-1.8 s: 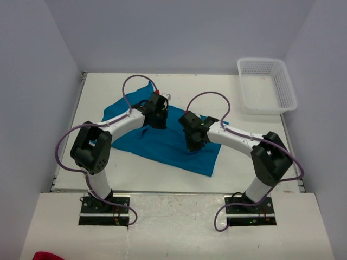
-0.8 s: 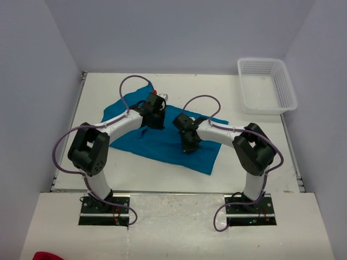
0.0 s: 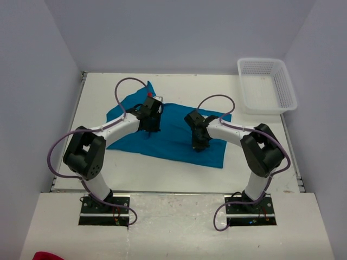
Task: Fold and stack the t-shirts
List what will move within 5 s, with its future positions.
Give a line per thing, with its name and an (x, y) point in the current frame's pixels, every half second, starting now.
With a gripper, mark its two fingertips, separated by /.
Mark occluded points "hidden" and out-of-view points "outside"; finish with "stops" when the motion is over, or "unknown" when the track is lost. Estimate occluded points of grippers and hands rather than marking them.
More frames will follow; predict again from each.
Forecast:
robot's left gripper: (157, 130)/(157, 130) (153, 102)/(155, 102) (140, 89)/(148, 88) (153, 93)/(159, 91) (152, 93)/(157, 92) (148, 93)/(153, 92) (145, 88)/(152, 87) (141, 85)/(149, 84) (143, 91)/(150, 90) (147, 89)/(151, 89) (149, 88)/(150, 88)
robot's right gripper: (198, 151)/(198, 151) (198, 142)/(203, 142) (206, 107)/(217, 109) (208, 113)/(219, 115) (210, 116)/(221, 118) (210, 118)/(221, 120) stops

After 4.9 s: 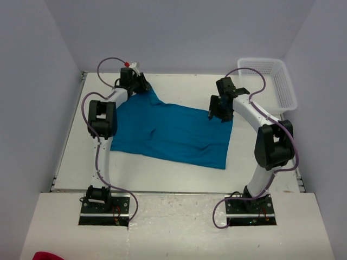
robot's left gripper: (147, 89)/(151, 88) (150, 88)/(150, 88) (149, 84)/(149, 84) (148, 73)/(151, 72) (149, 86)/(154, 85) (152, 86)/(154, 86) (153, 87)/(153, 87) (147, 72)/(147, 72) (139, 94)/(139, 94) (130, 103)/(130, 103) (129, 112)/(129, 112)
robot's right gripper: (211, 119)/(221, 121) (212, 119)/(223, 121) (212, 121)/(222, 123) (211, 122)/(221, 124) (211, 121)/(221, 123) (211, 121)/(221, 123) (210, 121)/(220, 123) (210, 123)/(220, 125) (211, 127)/(221, 129) (217, 121)/(227, 124) (216, 120)/(226, 123)

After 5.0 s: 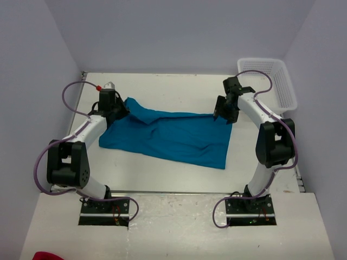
teal t-shirt: (165, 135) (165, 136) (165, 136) (165, 138) (164, 139) (164, 139) (164, 139) (164, 138) (165, 137) (165, 132) (164, 128)
robot's left gripper: (129, 111)/(129, 111) (127, 115)/(127, 115) (125, 115)/(125, 115) (122, 109)/(122, 109) (122, 127)/(122, 127) (121, 128)/(121, 128) (120, 128)/(120, 128) (121, 127)/(121, 127) (129, 105)/(129, 105) (133, 87)/(133, 87) (133, 79)/(133, 79)
robot's right gripper: (216, 120)/(226, 123) (215, 120)/(226, 123) (215, 121)/(226, 124) (215, 123)/(225, 126) (214, 120)/(224, 122) (219, 116)/(228, 119) (221, 117)/(226, 119) (224, 116)/(224, 116) (225, 108)/(225, 108) (226, 106)/(226, 106) (227, 102)/(227, 102)

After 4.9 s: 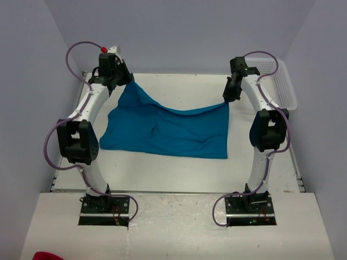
teal t-shirt: (164, 128) (164, 128) (165, 129) (165, 129) (164, 133) (164, 133) (164, 134) (164, 134) (164, 134) (160, 131) (156, 129)
robot's left gripper: (133, 78)/(133, 78) (132, 76)/(132, 76) (132, 77)/(132, 77) (128, 90)/(128, 90) (124, 108)/(124, 108) (123, 119)/(123, 119) (121, 137)/(127, 134) (124, 112)/(125, 112) (131, 117)/(131, 117) (124, 112)/(124, 112) (122, 110)/(122, 110)
robot's right gripper: (226, 102)/(226, 102) (230, 102)/(230, 102) (232, 101)/(232, 101) (231, 113)/(231, 113) (228, 130)/(228, 130) (226, 131)/(226, 131) (221, 133)/(228, 135) (218, 116)/(222, 117) (216, 116)/(216, 116) (215, 115)/(215, 115) (203, 111)/(203, 111)

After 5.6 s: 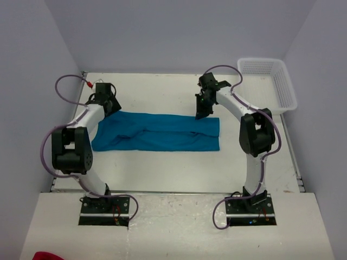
robot's left gripper: (110, 112)/(117, 108) (130, 126)/(135, 123) (125, 144)/(130, 140) (127, 140)/(131, 137) (128, 134)/(131, 133) (135, 122)/(135, 122) (128, 117)/(131, 115) (123, 118)/(129, 114) (133, 117)/(137, 116) (133, 124)/(137, 123) (129, 127)/(134, 126)
robot's right gripper: (196, 118)/(197, 119) (200, 119)/(201, 119) (201, 124)/(202, 124) (201, 124)/(202, 124) stops

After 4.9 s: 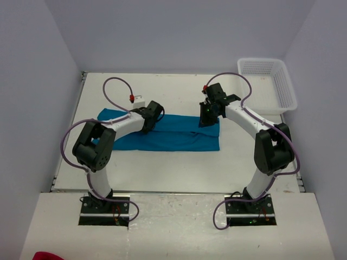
robot's left gripper: (130, 127)/(134, 126) (127, 126)/(129, 125) (122, 117)/(122, 117) (105, 112)/(112, 110) (106, 114)/(117, 111) (115, 115)/(122, 113) (121, 117)/(130, 114) (120, 117)/(124, 115) (126, 114)/(126, 114) (122, 119)/(127, 117) (125, 119)/(126, 119)

